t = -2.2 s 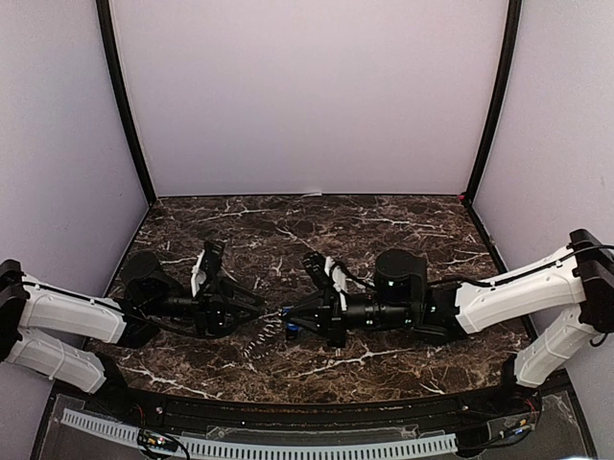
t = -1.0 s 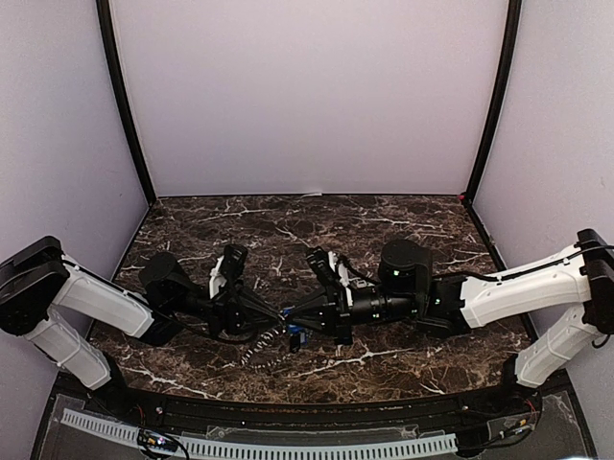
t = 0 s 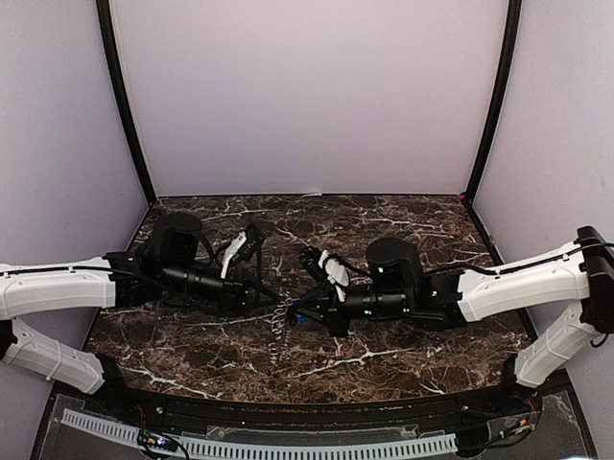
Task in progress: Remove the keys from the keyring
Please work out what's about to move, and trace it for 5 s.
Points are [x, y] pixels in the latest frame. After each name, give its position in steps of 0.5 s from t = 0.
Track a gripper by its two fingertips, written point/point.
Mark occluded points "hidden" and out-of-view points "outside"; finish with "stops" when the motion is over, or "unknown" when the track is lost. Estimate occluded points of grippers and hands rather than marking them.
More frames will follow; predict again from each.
metal keyring disc with small rings: [280, 332] [277, 345] [273, 358] [269, 360] stops
key with blue tag: [298, 314] [296, 325] [295, 337] [299, 342] [302, 348] stops
left gripper: [282, 299]/[280, 304] [282, 311]/[279, 316] [281, 324]/[278, 328] [284, 330]/[281, 334] [287, 336]/[284, 340] [287, 336]/[285, 341] [288, 336]/[287, 343] [290, 335]/[289, 344] [291, 334]/[290, 344] [294, 337]/[293, 343] [296, 335]/[294, 340]
right gripper: [293, 304]/[293, 310] [290, 315]/[290, 320] [288, 326]/[288, 331] [292, 332]/[292, 337] [296, 338]/[296, 343] stops

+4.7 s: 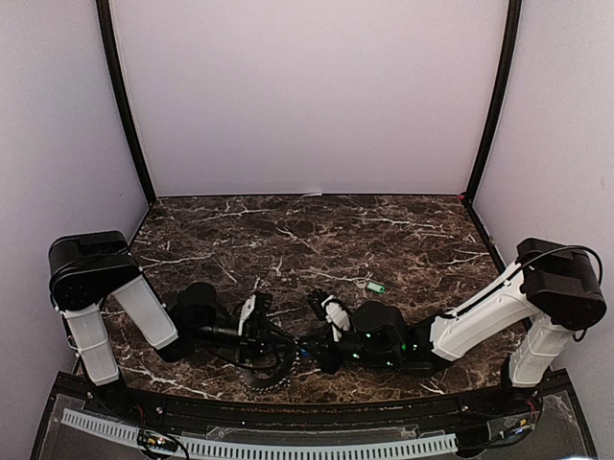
metal keyring disc with small rings: [268, 365] [270, 362] [301, 345] [315, 337] [299, 347] [300, 351] [297, 362] [296, 368] [297, 361] [300, 351] [303, 344]
key with blue tag: [304, 350] [306, 344] hidden hidden [310, 330] [294, 343] [297, 346] [299, 348] [303, 344] [304, 337] [305, 331]
left gripper: [296, 338]/[294, 343] [296, 334]/[294, 338] [306, 318]/[304, 322] [309, 310]/[306, 314] [297, 319]/[294, 323] [294, 324]/[291, 328] [291, 329]/[289, 332] [290, 330]/[287, 334] [291, 326]/[289, 330] [295, 316]/[293, 321] [297, 312]/[294, 319]
right gripper: [297, 339]/[297, 344] [300, 334]/[300, 339] [316, 319]/[316, 324] [322, 313]/[321, 318] [312, 319]/[310, 326] [312, 316]/[307, 327] [300, 323]/[299, 331] [293, 328]/[294, 334] [299, 326]/[299, 331] [300, 318]/[300, 323] [301, 312]/[301, 317]

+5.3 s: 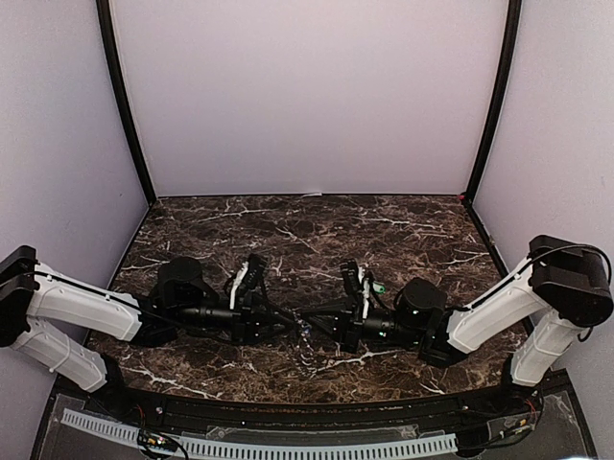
metal keyring disc with small rings: [303, 345] [304, 345] [307, 349] [316, 362] [319, 366] [319, 366] [316, 367] [305, 359] [289, 339] [286, 318] [283, 318]
key with blue tag: [306, 331] [307, 331] [310, 336] [323, 358] [328, 366] [328, 366] [327, 367] [324, 368] hidden hidden hidden
left gripper: [296, 315]/[293, 327] [298, 316]/[296, 323] [298, 318]/[297, 323] [294, 319]/[294, 326] [288, 318]/[291, 329] [287, 324]/[292, 332] [288, 322]/[292, 328] [291, 318]/[293, 326] [294, 315]/[295, 325] [303, 319]/[301, 328] [307, 320]/[304, 327]
right gripper: [301, 312]/[301, 317] [301, 312]/[301, 317] [303, 312]/[303, 317] [309, 309]/[309, 314] [328, 320]/[327, 325] [340, 343]/[339, 349] [338, 347]/[337, 352] [328, 336]/[328, 341] [310, 312]/[310, 317] [302, 291]/[302, 297] [300, 291]/[300, 297]

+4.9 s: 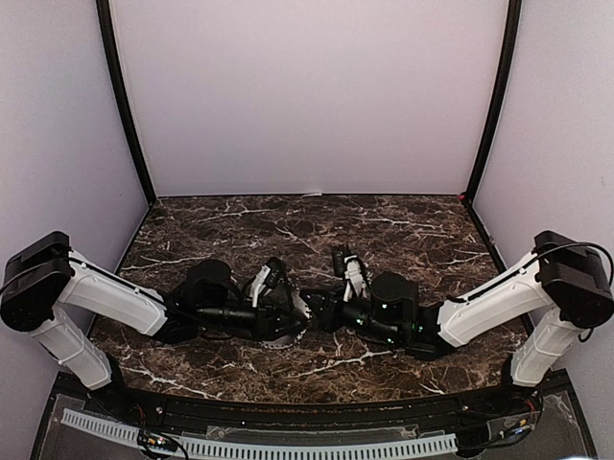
metal keyring disc with small rings: [284, 317] [282, 320] [272, 316] [258, 314] [251, 314] [247, 314] stops
left gripper: [307, 319]/[304, 327] [306, 322]/[304, 328] [295, 324]/[293, 329] [277, 323]/[274, 330] [269, 322]/[265, 330] stops
right gripper: [300, 291]/[300, 297] [299, 290]/[300, 296] [328, 277]/[316, 296] [318, 299]/[304, 322] [293, 312]/[283, 332] [283, 309]/[278, 322] [297, 302]/[288, 314] [300, 304]/[289, 315] [301, 302]/[284, 320] [294, 301]/[280, 319] [283, 301]/[277, 315]

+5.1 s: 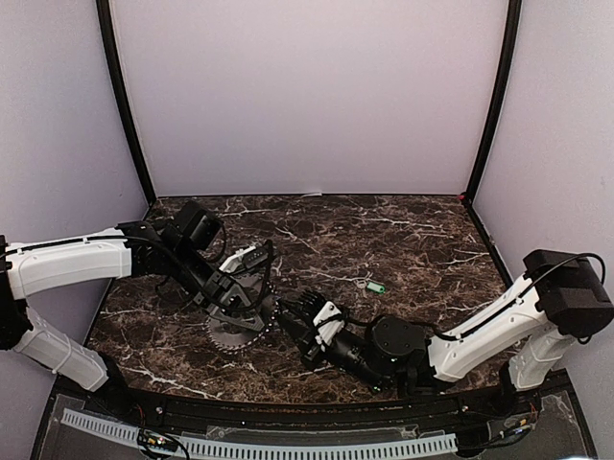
metal keyring disc with small rings: [242, 314] [241, 314] [250, 319] [267, 327] [284, 335] [286, 345] [286, 356] [287, 359] [285, 356] [282, 351] [280, 347]
key with blue tag: [279, 317] [280, 321] [281, 323] [283, 327] [286, 330] [287, 337] [289, 345] [289, 347] [288, 345] [285, 339] [283, 333]
left gripper: [264, 322]/[260, 330] [264, 321]/[260, 329] [265, 321]/[261, 329] [267, 324]/[263, 333] [269, 327]/[266, 336] [278, 324]/[274, 332] [287, 321]/[284, 327] [291, 319]/[288, 324] [290, 317]/[288, 322] [287, 310]/[285, 315] [283, 304]/[281, 309]
right gripper: [280, 301]/[276, 313] [279, 300]/[276, 310] [281, 302]/[280, 310] [288, 307]/[286, 313] [294, 311]/[293, 316] [293, 317]/[292, 322] [291, 323]/[290, 328] [290, 323]/[290, 329] [291, 316]/[290, 327] [300, 318]/[296, 333] [292, 319]/[290, 341]

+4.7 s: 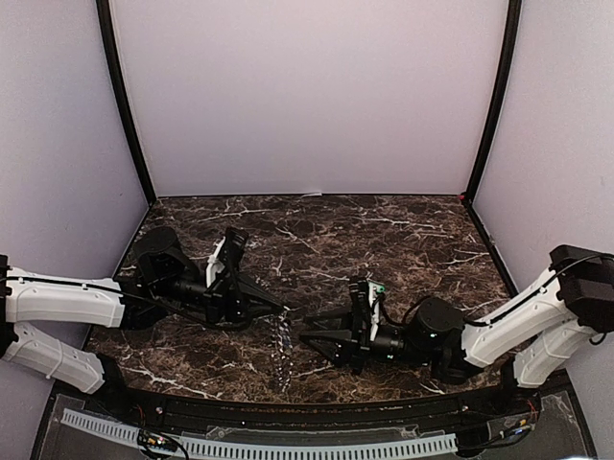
metal keyring disc with small rings: [281, 349] [279, 345] [279, 342] [274, 344] [268, 346] [268, 346] [268, 345] [269, 343] [271, 340] [271, 335] [269, 329]
key with blue tag: [284, 335] [282, 329] [284, 315] [284, 312] [285, 310] [280, 310] [277, 309] [281, 308] [286, 305] [285, 302] [282, 295]
left gripper: [285, 307]/[283, 311] [282, 302]/[280, 307] [281, 298]/[279, 303] [277, 302]/[275, 307] [272, 306]/[271, 311] [272, 309]/[271, 314] [272, 310]/[271, 315] [275, 309]/[273, 314] [277, 306]/[275, 311] [276, 301]/[274, 306] [272, 294]/[270, 299]
right gripper: [305, 319]/[299, 335] [286, 319]/[285, 340] [289, 316]/[288, 326] [286, 315]/[285, 322] [283, 314]/[282, 319] [280, 315]/[279, 320] [279, 314]/[278, 319] [282, 313]/[282, 318] [286, 310]/[286, 316] [284, 307]/[284, 312] [281, 300]/[281, 306]

